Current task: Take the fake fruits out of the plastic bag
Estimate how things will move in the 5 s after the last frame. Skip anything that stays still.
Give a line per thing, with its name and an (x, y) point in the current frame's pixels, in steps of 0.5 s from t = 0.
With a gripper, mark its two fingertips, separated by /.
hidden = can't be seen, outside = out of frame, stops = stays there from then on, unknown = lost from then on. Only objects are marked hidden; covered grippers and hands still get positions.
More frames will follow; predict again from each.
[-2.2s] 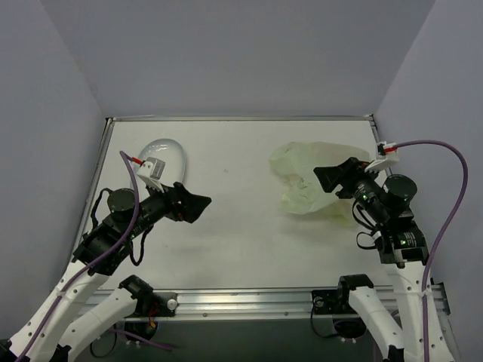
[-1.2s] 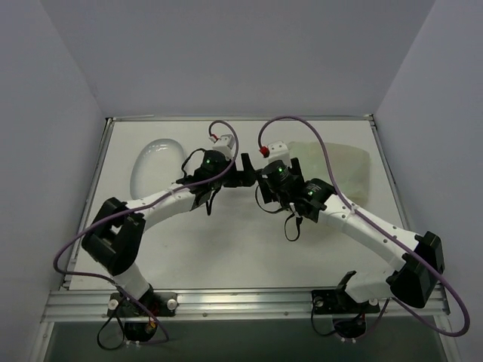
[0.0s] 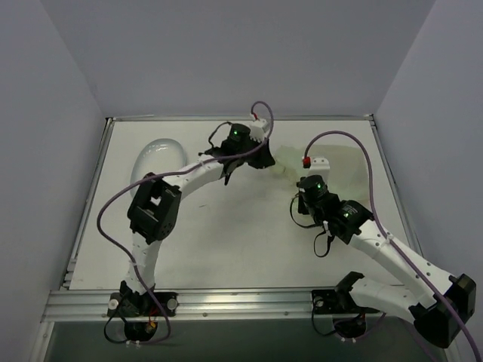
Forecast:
pale green plastic bag: (321, 181) (302, 172) (294, 180) (293, 180) (293, 175) (294, 172) (295, 168) (293, 161) (293, 171) (295, 172) (292, 176)
robot's left gripper: (277, 163)/(277, 163) (270, 126)/(270, 126) (275, 136)/(275, 136) (273, 132)/(273, 132) (266, 128)/(271, 128) (227, 181)/(248, 183) (257, 158)/(257, 158) (240, 144)/(240, 144) (252, 181)/(252, 181) (287, 175)/(290, 177) (282, 171)/(286, 172)
robot's right gripper: (303, 199)/(303, 199) (290, 212)/(290, 212) (280, 174)/(303, 171) (275, 167)/(296, 162) (290, 151)/(290, 151) (295, 144)/(295, 144) (290, 146)/(290, 146) (299, 134)/(299, 134) (304, 148)/(304, 148) (304, 151)/(304, 151) (305, 163)/(305, 163)

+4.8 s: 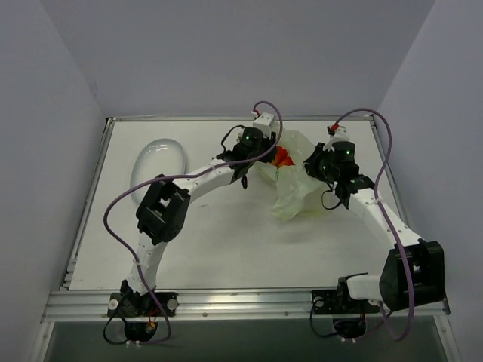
pale green plastic bag: (293, 173) (289, 181) (287, 182) (285, 183) (286, 180) (287, 179) (289, 180) (292, 181) (293, 183) (291, 184) (282, 186)
red and yellow fake pear: (279, 155) hidden hidden hidden (287, 167) (288, 167) hidden (288, 170) (288, 170) (285, 169) hidden
red-orange fake mango: (285, 163) (288, 176) (285, 178) (284, 178) (291, 174) (289, 173) (283, 173) (281, 169) (281, 169) (278, 168) hidden
robot's left gripper: (277, 150)/(281, 151) (279, 212)/(285, 214) (286, 177)/(298, 180) (277, 168)/(289, 170) (272, 166)/(291, 169) (279, 165)/(281, 166) (252, 183)/(252, 183) (255, 182)/(259, 182) (251, 181)/(267, 183) (247, 176)/(265, 179) (247, 171)/(247, 171)
robot's right gripper: (305, 163)/(305, 163) (305, 164)/(305, 164) (298, 165)/(322, 169) (280, 189)/(307, 191) (315, 201)/(315, 201) (311, 203)/(311, 203) (320, 202)/(320, 202) (311, 180)/(337, 188) (334, 147)/(353, 158) (311, 160)/(320, 169) (310, 153)/(310, 153)

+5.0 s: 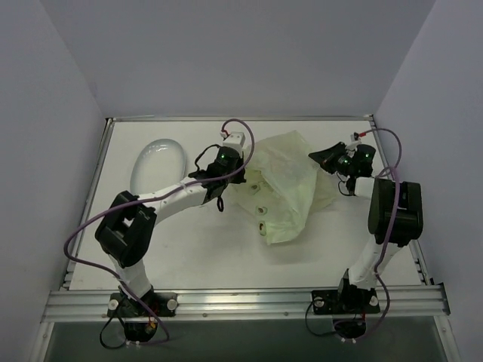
red and yellow fake pear: hidden (259, 173) (258, 178) (258, 184) (258, 184) (258, 184) (258, 184) (259, 183) (258, 181) (259, 186) (258, 191)
robot's left gripper: (248, 171)/(248, 171) (243, 177)/(243, 177) (245, 171)/(245, 171) (246, 171)/(246, 171) (246, 171)/(246, 171) (242, 159)/(242, 159) (232, 170)/(242, 171) (249, 195)/(267, 194) (250, 186)/(271, 180) (253, 178)/(268, 170) (249, 182)/(258, 178)
robot's right gripper: (309, 154)/(309, 154) (311, 153)/(311, 153) (316, 152)/(316, 152) (313, 154)/(328, 160) (279, 151)/(303, 148) (251, 162)/(269, 152) (256, 153)/(256, 153) (257, 154)/(257, 154) (258, 150)/(258, 150) (253, 155)/(253, 155) (265, 148)/(265, 148)

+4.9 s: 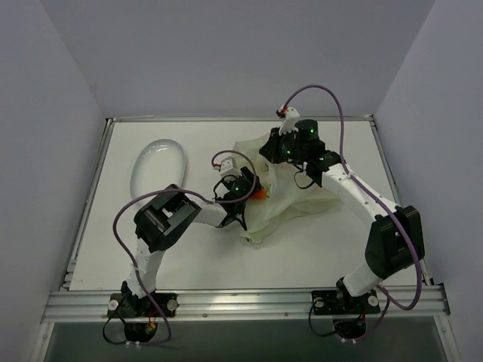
pale green plastic bag: (282, 187) (284, 182) (276, 187) (275, 188) (275, 188) (277, 189) (280, 194) (285, 204) stops
red and yellow fake pear: (257, 193) (249, 185) (176, 168) (161, 172) (161, 180) (159, 183) stops
red-orange fake mango: hidden (276, 169) hidden hidden hidden (276, 176) (279, 180) hidden hidden hidden hidden
robot's left gripper: (250, 181)/(259, 176) (246, 168)/(256, 165) (160, 156)/(168, 148) (147, 170)/(154, 161) (145, 171)/(158, 155) (227, 178)/(247, 181) (256, 202)/(270, 211) (277, 219)/(288, 224) (284, 199)/(305, 206) (286, 191)/(307, 195) (283, 201)/(297, 205)
robot's right gripper: (260, 150)/(260, 150) (269, 146)/(269, 146) (264, 161)/(264, 161) (262, 161)/(262, 161) (262, 161)/(262, 161) (266, 166)/(266, 166) (279, 170)/(279, 170) (279, 199)/(279, 199) (284, 189)/(284, 189) (285, 185)/(285, 185) (281, 182)/(281, 182)

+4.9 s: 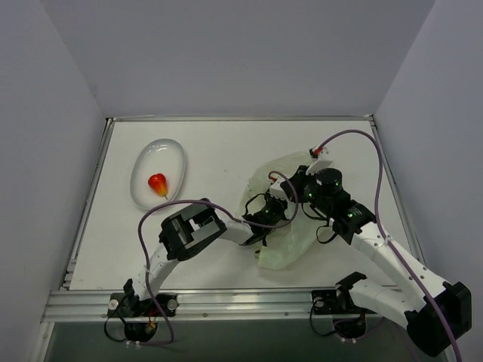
pale green plastic bag: (285, 210) (282, 199) (278, 197) (276, 199) (276, 199) (278, 199) (280, 201) (278, 206) (273, 209) stops
dark round fake fruit: hidden hidden (195, 164) (173, 153) (171, 160) (171, 169) stops
red-orange fake mango: hidden hidden hidden hidden hidden (278, 184) (274, 190) (269, 193) (266, 193) hidden hidden
robot's left gripper: (289, 199)/(303, 203) (268, 194)/(283, 200) (183, 160)/(198, 154) (160, 154)/(172, 145) (160, 158)/(175, 148) (170, 145)/(178, 140) (260, 201)/(267, 202) (271, 206)/(293, 211) (258, 196)/(278, 194) (278, 196)/(296, 195) (285, 185)/(295, 182)
robot's right gripper: (281, 184)/(281, 184) (285, 176)/(285, 176) (272, 165)/(272, 165) (268, 168)/(268, 168) (269, 168)/(269, 168) (270, 169)/(270, 169) (271, 169)/(271, 169) (264, 180)/(264, 180) (263, 186)/(263, 186) (262, 190)/(262, 190) (263, 181)/(263, 181)

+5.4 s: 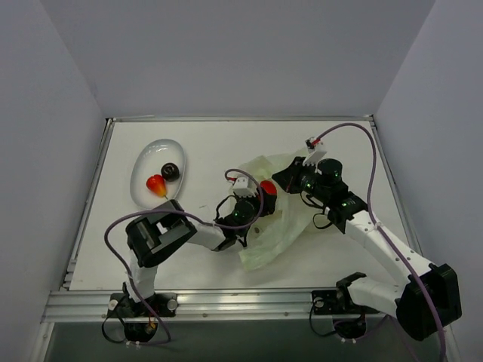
pale green plastic bag: (276, 210) (270, 222) (264, 227) (266, 222) (271, 216) (271, 214) (271, 214) (271, 215) (272, 215) (271, 213) (266, 212)
red-orange fake mango: (267, 190) (255, 192) (232, 155) (190, 134) (153, 140) (156, 151) (157, 158) stops
robot's left gripper: (266, 196)/(277, 195) (250, 199)/(260, 200) (244, 172)/(255, 170) (195, 127)/(206, 122) (148, 152)/(157, 143) (154, 150)/(162, 142) (151, 158)/(164, 146) (166, 149)/(181, 138) (236, 205)/(254, 211) (227, 214)/(242, 219) (228, 224)/(241, 228)
robot's right gripper: (273, 176)/(273, 176) (276, 175)/(276, 175) (249, 201)/(249, 201) (253, 190)/(253, 190) (275, 174)/(275, 174) (275, 173)/(275, 173) (275, 174)/(275, 174) (275, 175)/(275, 175) (275, 168)/(297, 169) (320, 188)/(337, 201) (312, 188)/(312, 188)

